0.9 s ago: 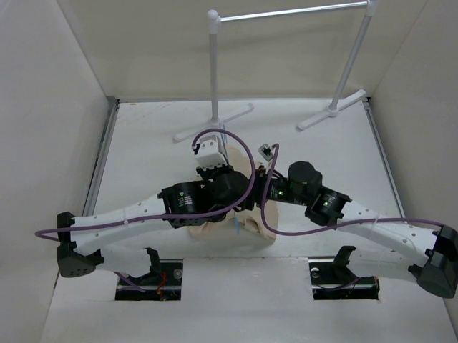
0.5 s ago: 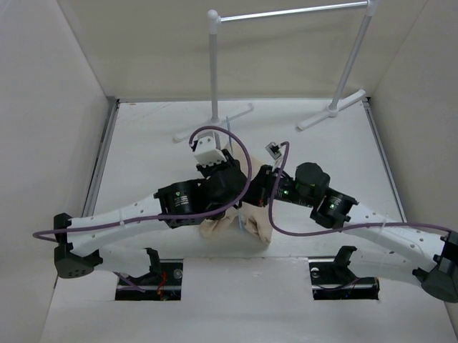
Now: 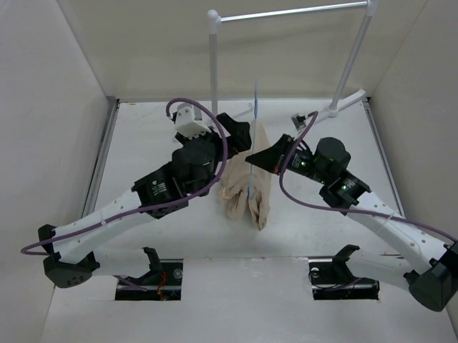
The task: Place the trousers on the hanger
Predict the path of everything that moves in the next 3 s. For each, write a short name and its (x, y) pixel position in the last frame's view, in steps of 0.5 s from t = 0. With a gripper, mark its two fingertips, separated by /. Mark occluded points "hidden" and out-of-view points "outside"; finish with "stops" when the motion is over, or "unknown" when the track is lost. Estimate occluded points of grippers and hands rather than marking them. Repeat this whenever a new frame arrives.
beige trousers: (247, 174) (284, 95) (294, 102) (295, 102) (298, 97) stops
light blue hanger: (253, 144) (295, 57) (302, 61) stops
robot's left gripper: (216, 132)/(246, 122) (171, 136)/(198, 122) (177, 152)/(203, 139) (178, 160)/(202, 146) (185, 167)/(210, 155) (195, 181)/(221, 173) (205, 184)/(232, 179)
robot's right gripper: (246, 157)/(246, 157) (280, 66)/(280, 66) (290, 66)/(290, 66) (292, 62)/(302, 74) (316, 89)/(329, 103) (316, 185)/(334, 201) (320, 187)/(338, 203)

